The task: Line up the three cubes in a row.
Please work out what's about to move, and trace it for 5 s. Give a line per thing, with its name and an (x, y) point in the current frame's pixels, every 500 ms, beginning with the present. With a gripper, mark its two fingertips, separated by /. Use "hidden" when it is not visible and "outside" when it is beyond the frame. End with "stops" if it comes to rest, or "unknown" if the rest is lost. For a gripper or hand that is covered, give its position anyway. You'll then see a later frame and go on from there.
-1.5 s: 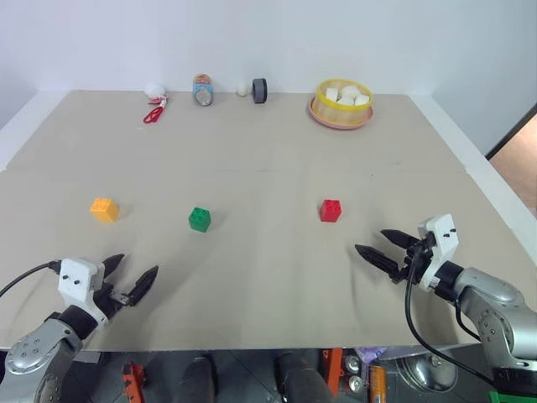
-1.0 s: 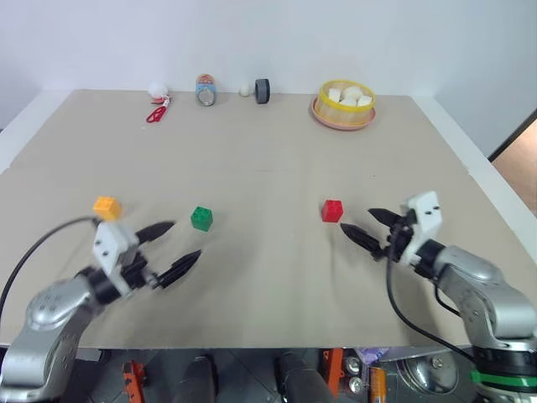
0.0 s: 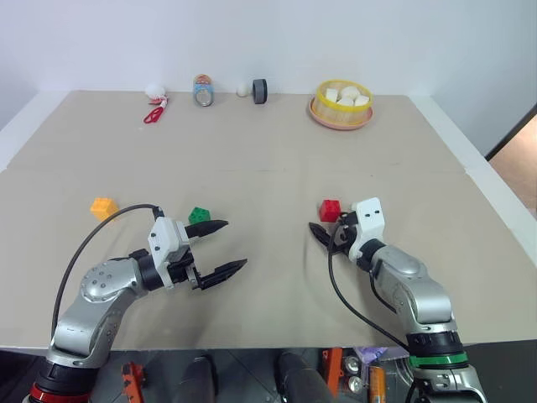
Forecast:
red cube: (331, 211) (329, 209) (328, 208) (302, 250) (302, 262) (304, 264) (305, 266) (305, 268) (306, 269) (309, 267) (312, 266)
green cube: (200, 219) (200, 219) (200, 219) (200, 219) (200, 219) (200, 219) (200, 219) (200, 219) (200, 219) (200, 213) (201, 207)
yellow cube: (105, 210) (105, 210) (105, 210) (105, 210) (105, 210) (105, 210) (105, 210) (105, 210) (105, 210) (111, 206) (118, 203)
left gripper: (229, 222)/(248, 259) (231, 221)/(247, 261) (232, 220)/(247, 262) (214, 225)/(225, 269) (211, 228)/(224, 273) (207, 228)/(222, 274) (197, 230)/(216, 266) (185, 231)/(210, 255) (178, 230)/(207, 243) (184, 221)/(207, 230) (191, 212)/(207, 216)
right gripper: (340, 214)/(309, 222) (338, 212)/(315, 220) (336, 211)/(321, 218) (308, 245)/(300, 264) (309, 254)/(301, 275) (310, 256)/(303, 277) (311, 227)/(303, 253) (312, 190)/(303, 222) (305, 160)/(297, 198) (304, 163)/(296, 201) (304, 167)/(294, 204)

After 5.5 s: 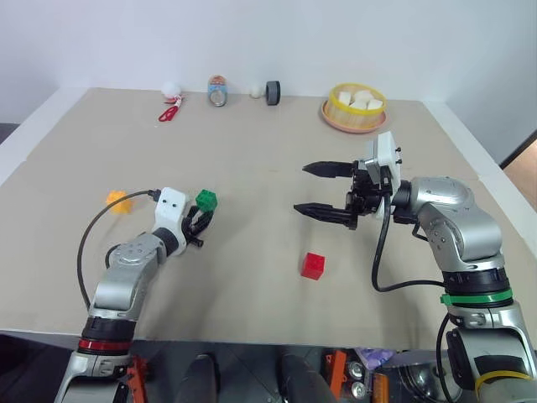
green cube: (206, 201) (232, 245) (250, 249) (259, 255) (262, 257) (264, 258) (266, 260) stops
left gripper: (196, 206)/(212, 210) (225, 242)/(232, 259) (245, 244)/(249, 263) (253, 249)/(256, 267) (257, 251)/(259, 269) (259, 252)/(260, 270) (260, 254)/(262, 272) (262, 254)/(263, 274) (253, 242)/(255, 270) (204, 225)/(216, 252) (157, 214)/(184, 234)
right gripper: (302, 169)/(293, 207) (310, 207)/(311, 249) (339, 196)/(336, 238) (337, 195)/(333, 237) (334, 193)/(330, 235) (332, 192)/(328, 234) (330, 192)/(326, 234) (330, 191)/(325, 233) (327, 186)/(322, 227) (319, 178)/(310, 217) (297, 174)/(284, 210)

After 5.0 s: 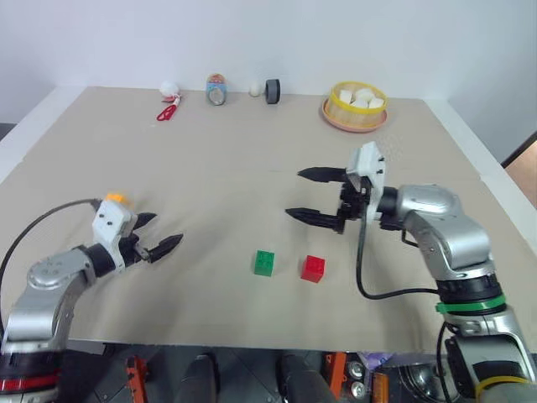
yellow cube: (117, 204) (119, 203) (122, 201) (126, 200) (129, 199) (129, 199) (143, 199) (159, 200) (206, 234) (220, 245) (218, 255)
left gripper: (157, 214)/(184, 234) (114, 221)/(149, 230) (83, 222)/(127, 222) (99, 205)/(141, 205) (112, 198)/(154, 198) (116, 200)/(157, 199) (131, 201)/(164, 201) (149, 202)/(172, 203) (204, 229)/(216, 244) (220, 237)/(229, 257) (217, 247)/(226, 269)
right gripper: (297, 174)/(284, 210) (282, 173)/(271, 212) (270, 173)/(260, 213) (273, 170)/(262, 210) (276, 169)/(265, 209) (277, 169)/(266, 208) (278, 168)/(267, 208) (279, 167)/(268, 207) (297, 192)/(294, 235) (310, 210)/(311, 256) (315, 222)/(316, 267)

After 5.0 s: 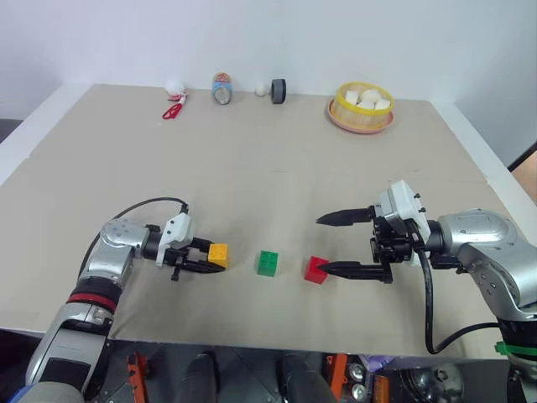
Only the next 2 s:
left gripper: (217, 247)/(226, 269) (216, 250)/(224, 272) (217, 250)/(225, 273) (223, 246)/(227, 273) (232, 243)/(224, 280)

